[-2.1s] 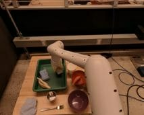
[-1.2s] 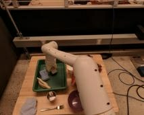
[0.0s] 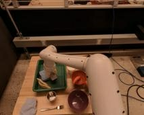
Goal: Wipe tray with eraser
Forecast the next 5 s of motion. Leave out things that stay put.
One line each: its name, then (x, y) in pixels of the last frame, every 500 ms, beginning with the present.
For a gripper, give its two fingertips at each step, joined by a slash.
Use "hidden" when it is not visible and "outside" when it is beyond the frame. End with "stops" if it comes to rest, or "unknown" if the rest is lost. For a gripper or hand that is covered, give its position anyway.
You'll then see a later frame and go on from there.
black eraser: (53, 78) (54, 81) (59, 80) (59, 77) (59, 73) (56, 73) (53, 75) (54, 78) (58, 78) (61, 75) (60, 72)
robot's right gripper: (50, 76)/(49, 76) (51, 78)/(50, 79) (56, 77)/(55, 77) (58, 72)/(58, 73) (57, 70)/(57, 70) (52, 70)/(52, 71) (50, 73)/(49, 74) (50, 77)/(50, 77) (56, 76)/(55, 76) (57, 73)/(57, 73) (58, 70)/(57, 71)

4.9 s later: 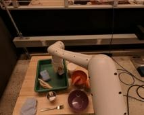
black eraser: (60, 72) (59, 72) (55, 73) (54, 75) (56, 79) (59, 79) (63, 76) (62, 74) (60, 72) (56, 74) (55, 78)
robot's right gripper: (58, 71)/(57, 71) (56, 70)/(55, 70) (53, 70)/(52, 70) (49, 74)/(49, 74) (52, 77)/(51, 78) (56, 77)/(55, 78) (60, 74)/(59, 74) (59, 72)/(59, 72) (58, 70)/(57, 71) (52, 71)/(52, 72) (53, 76)/(52, 77)

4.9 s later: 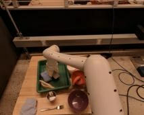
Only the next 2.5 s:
black eraser: (55, 77) (57, 81) (62, 80) (63, 76) (61, 73) (58, 72)
robot's right gripper: (52, 75)/(51, 75) (54, 79)/(53, 79) (59, 78)/(58, 78) (60, 73)/(60, 74) (58, 71)/(58, 71) (54, 71)/(54, 71)

